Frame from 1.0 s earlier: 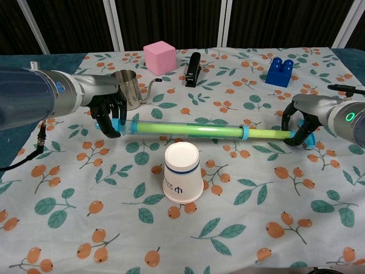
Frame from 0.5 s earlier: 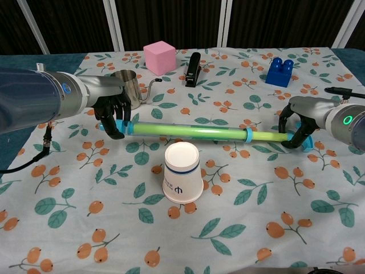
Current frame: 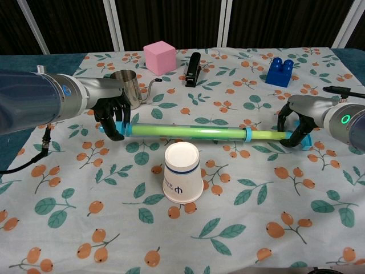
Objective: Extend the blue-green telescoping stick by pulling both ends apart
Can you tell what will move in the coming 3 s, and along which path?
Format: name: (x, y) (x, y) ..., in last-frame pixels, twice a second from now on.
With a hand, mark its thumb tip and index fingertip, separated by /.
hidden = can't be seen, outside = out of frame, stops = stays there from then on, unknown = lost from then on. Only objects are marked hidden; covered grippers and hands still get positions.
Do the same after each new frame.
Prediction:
blue-green telescoping stick: (205, 132) (205, 132) (205, 128) (202, 119) (203, 114) (205, 115) (207, 127)
left hand: (121, 139)/(125, 126) (118, 140)/(123, 127) (104, 141)/(109, 128) (72, 133)/(78, 120) (58, 128)/(65, 115) (55, 128)/(65, 115) (53, 127)/(73, 88)
right hand: (282, 142)/(281, 131) (283, 139)/(283, 128) (293, 132)/(293, 120) (317, 122)/(316, 111) (331, 116)/(331, 105) (338, 118)/(337, 106) (343, 119)/(334, 82)

